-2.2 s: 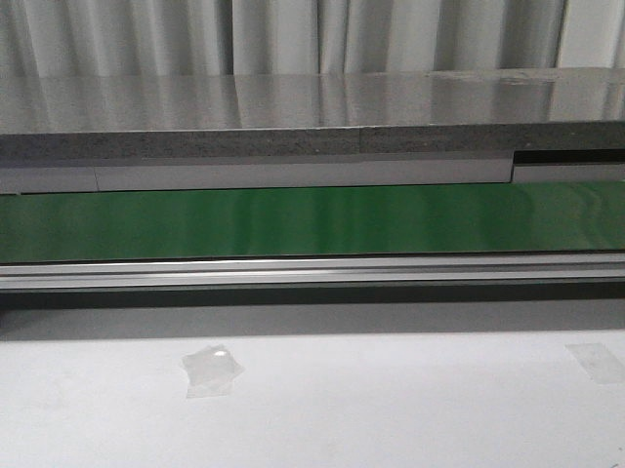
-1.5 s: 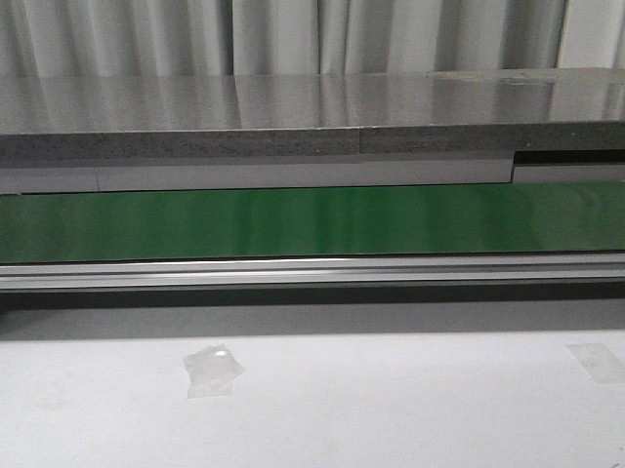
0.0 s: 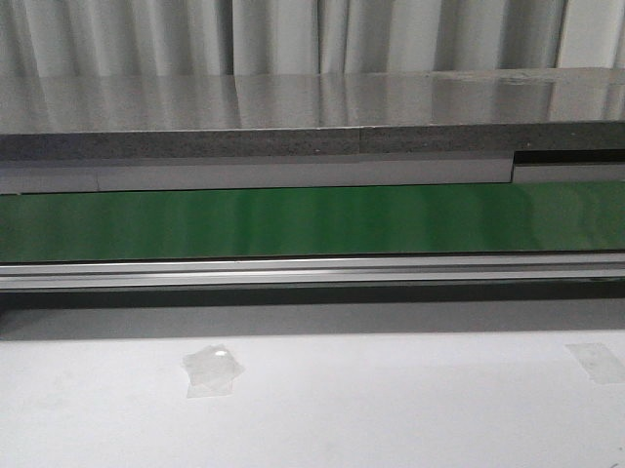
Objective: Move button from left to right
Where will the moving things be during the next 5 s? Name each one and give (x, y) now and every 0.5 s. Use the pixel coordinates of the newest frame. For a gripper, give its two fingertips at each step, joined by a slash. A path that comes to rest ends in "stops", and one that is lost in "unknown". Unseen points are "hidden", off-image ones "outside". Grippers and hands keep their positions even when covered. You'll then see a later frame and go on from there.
yellow and black push button: hidden hidden hidden (6, 209) (38, 210) (85, 209) (132, 208) (177, 207) (222, 206) (267, 205) (313, 204)

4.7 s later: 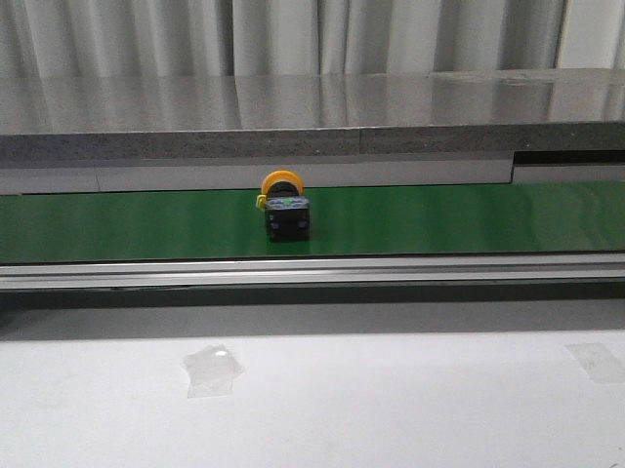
yellow and black push button: (285, 205) (331, 204) (378, 204) (426, 203) (475, 202) (520, 201) (545, 201) (589, 144) (623, 100) hidden hidden
robot's right gripper: outside outside outside outside (550, 135)/(616, 137) (537, 181)/(598, 177) (544, 213)/(580, 210) (558, 158)/(593, 153) outside outside outside

